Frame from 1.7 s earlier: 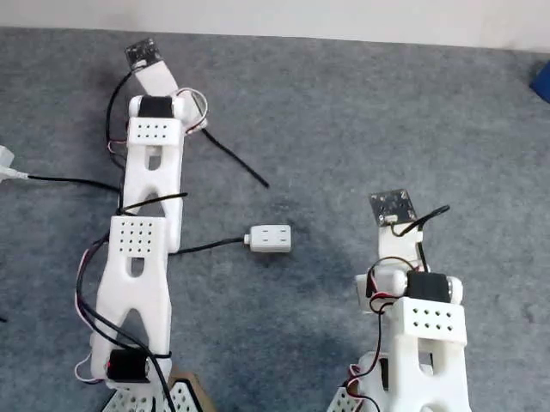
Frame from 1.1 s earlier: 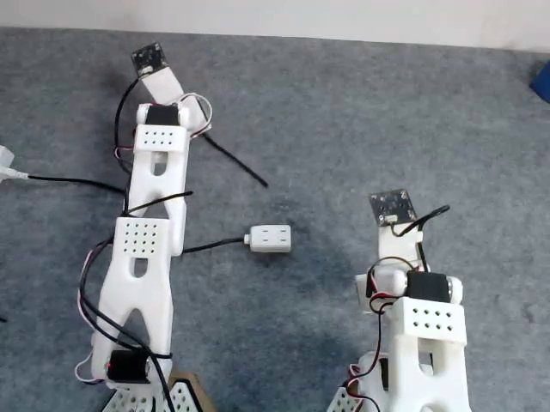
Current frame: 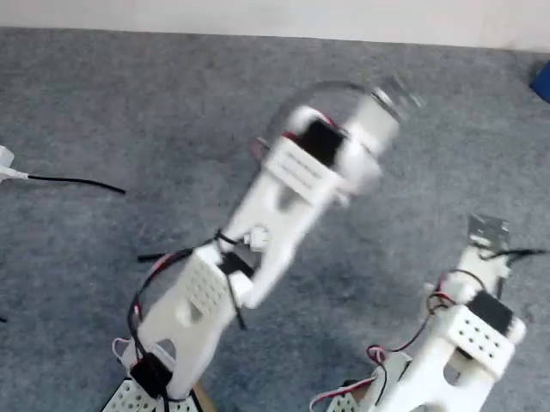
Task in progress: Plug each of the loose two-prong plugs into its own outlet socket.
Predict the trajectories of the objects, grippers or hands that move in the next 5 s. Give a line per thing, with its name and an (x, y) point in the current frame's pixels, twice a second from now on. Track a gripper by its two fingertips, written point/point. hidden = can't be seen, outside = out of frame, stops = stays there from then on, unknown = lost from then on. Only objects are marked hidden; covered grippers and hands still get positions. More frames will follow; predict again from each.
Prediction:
white two-prong plug with black cord: hidden hidden (375, 269) (375, 269) (375, 269) (375, 269) (375, 269) (378, 261) (383, 252) (330, 254) hidden
left gripper: (327, 182)/(339, 194) (387, 266)/(395, 285) (261, 188)/(293, 204) (154, 194)/(204, 208) (123, 233)/(180, 244) (128, 245)/(186, 253) (133, 251)/(188, 259) (134, 252)/(188, 260) (134, 252)/(188, 260) (134, 252)/(188, 260) (129, 244)/(184, 251)
right gripper: (440, 305)/(460, 312) (503, 360)/(516, 376) (437, 315)/(457, 323) (377, 284)/(405, 283) (356, 265)/(384, 276) (360, 257)/(383, 280) (364, 259)/(382, 278) (371, 253)/(384, 270) (376, 245)/(390, 260) (322, 256)/(337, 251) (282, 250)/(296, 238)

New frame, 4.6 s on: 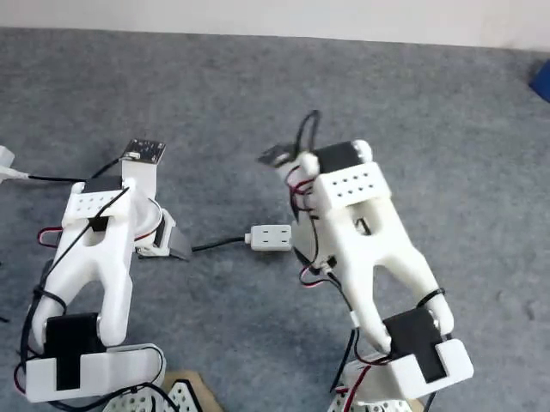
left gripper: (134, 252)/(188, 260) (128, 242)/(183, 249) (112, 234)/(173, 240) (132, 245)/(215, 257) (145, 245)/(234, 262) (143, 241)/(238, 257) (132, 237)/(230, 247) (125, 237)/(221, 243) (127, 240)/(223, 249) (134, 241)/(229, 251) (137, 242)/(232, 251)
right gripper: (308, 259)/(324, 250) (275, 248)/(289, 235) (261, 248)/(274, 234) (262, 269)/(275, 256) (260, 265)/(273, 251) (260, 258)/(273, 244) (267, 255)/(279, 242) (276, 258)/(289, 245) (272, 250)/(285, 237) (252, 262)/(265, 249) (262, 250)/(275, 237)

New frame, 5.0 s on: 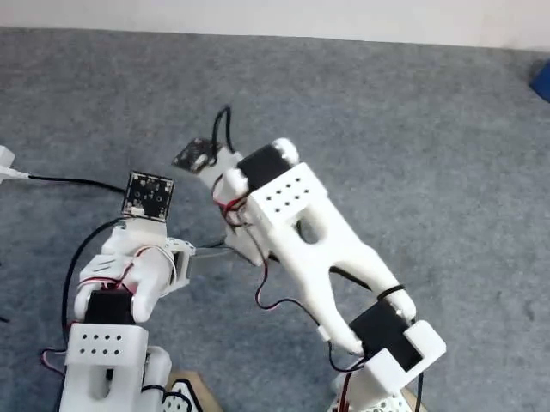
left gripper: (137, 242)/(232, 251) (130, 236)/(227, 239) (132, 240)/(227, 247) (138, 243)/(232, 252) (162, 253)/(253, 272) (137, 247)/(229, 256) stops
right gripper: (262, 250)/(275, 237) (266, 250)/(279, 238) (249, 264)/(262, 251) (249, 263)/(262, 250) (261, 247)/(274, 234) (280, 245)/(295, 233) (276, 223)/(293, 217) (275, 214)/(292, 210) (276, 222)/(295, 220) (277, 229)/(296, 228) (277, 226)/(294, 224)

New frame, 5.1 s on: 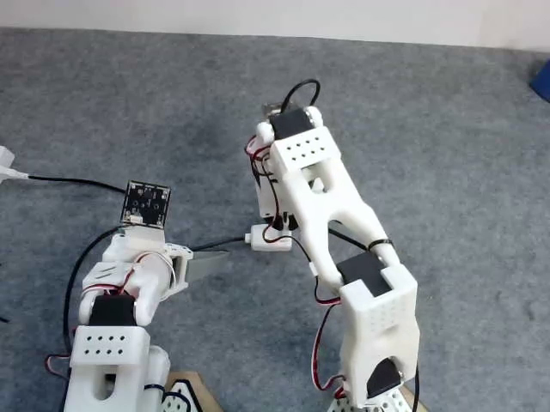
left gripper: (137, 245)/(230, 251) (137, 245)/(230, 251) (137, 245)/(230, 251) (137, 245)/(230, 251) (139, 247)/(232, 256) (143, 251)/(235, 264) (156, 245)/(250, 274) (197, 238)/(257, 279) (238, 231)/(264, 285) (260, 226)/(266, 277) (255, 223)/(261, 247)
right gripper: (277, 225)/(294, 223) (277, 225)/(294, 223) (280, 226)/(297, 224) (278, 224)/(296, 223) (276, 220)/(297, 220) (359, 180)/(395, 180) (392, 270)/(421, 273) (388, 279)/(417, 282) (385, 287)/(413, 291) (381, 292)/(410, 297) (379, 292)/(407, 296)

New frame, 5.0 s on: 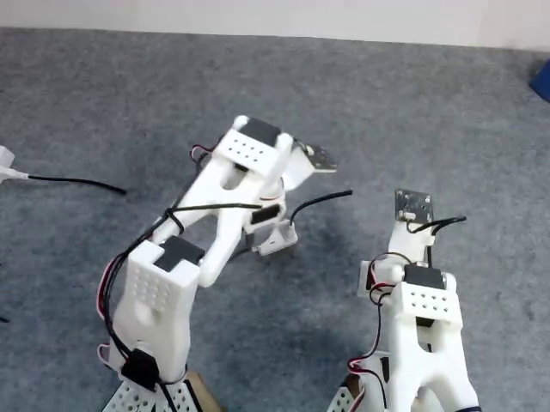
white two-prong plug with black cord: (288, 229) (288, 229) (289, 223) (290, 227) (291, 228) (292, 229) (292, 231) (295, 233) (299, 232) (292, 215) hidden
white outlet socket with black cord: (275, 239) (274, 239) (274, 239) (275, 239) (276, 239) (277, 238) (278, 237) (280, 239) (285, 240) (279, 223) hidden
left gripper: (255, 223)/(261, 247) (263, 225)/(266, 251) (272, 219)/(275, 233) (270, 228)/(264, 259) (273, 228)/(269, 260) (275, 227)/(274, 262) (276, 226)/(276, 262) (273, 226)/(271, 263) (283, 229)/(283, 265) (277, 213)/(277, 237) (116, 137)/(131, 154)
right gripper: (379, 292)/(407, 296) (379, 292)/(407, 296) (404, 294)/(431, 303) (408, 294)/(435, 306) (408, 294)/(435, 306) (408, 294)/(435, 306) (408, 294)/(435, 306) (408, 294)/(435, 306) (408, 294)/(435, 306) (408, 294)/(435, 306) (391, 292)/(419, 298)

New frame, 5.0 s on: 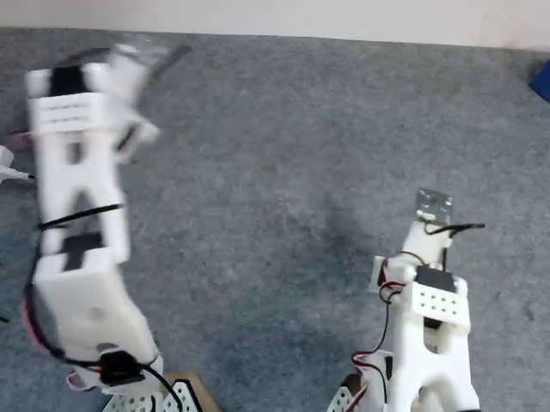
white outlet socket with black cord: hidden hidden (19, 187) (23, 187) (28, 188) stops
left gripper: (116, 137)/(131, 154) outside (2, 182)/(46, 170) (47, 209)/(115, 205) (93, 237)/(184, 241) (125, 250)/(227, 260) (151, 251)/(234, 281) (157, 282)/(234, 316) stops
right gripper: (391, 292)/(419, 298) (371, 292)/(400, 292) (370, 292)/(400, 292) (377, 280)/(418, 300) (383, 268)/(437, 309) (384, 267)/(445, 314) (389, 257)/(445, 306) stops

